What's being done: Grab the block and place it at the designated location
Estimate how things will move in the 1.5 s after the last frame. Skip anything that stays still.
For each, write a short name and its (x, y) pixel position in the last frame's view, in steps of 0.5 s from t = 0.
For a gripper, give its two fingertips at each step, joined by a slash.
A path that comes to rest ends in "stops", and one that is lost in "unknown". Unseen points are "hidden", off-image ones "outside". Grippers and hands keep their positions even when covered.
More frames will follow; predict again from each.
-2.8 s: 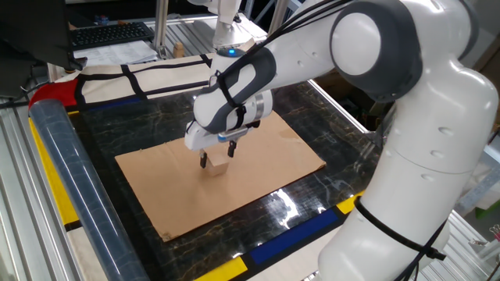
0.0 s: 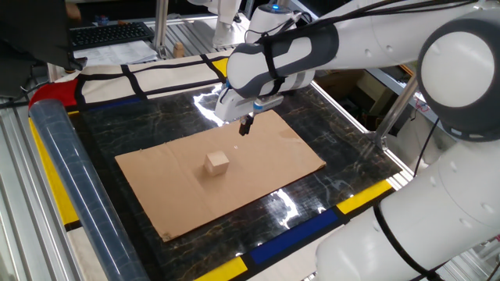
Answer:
robot gripper: (242, 135)/(246, 133) (253, 137)/(258, 135) (260, 147)/(265, 144) (258, 147)/(262, 145)

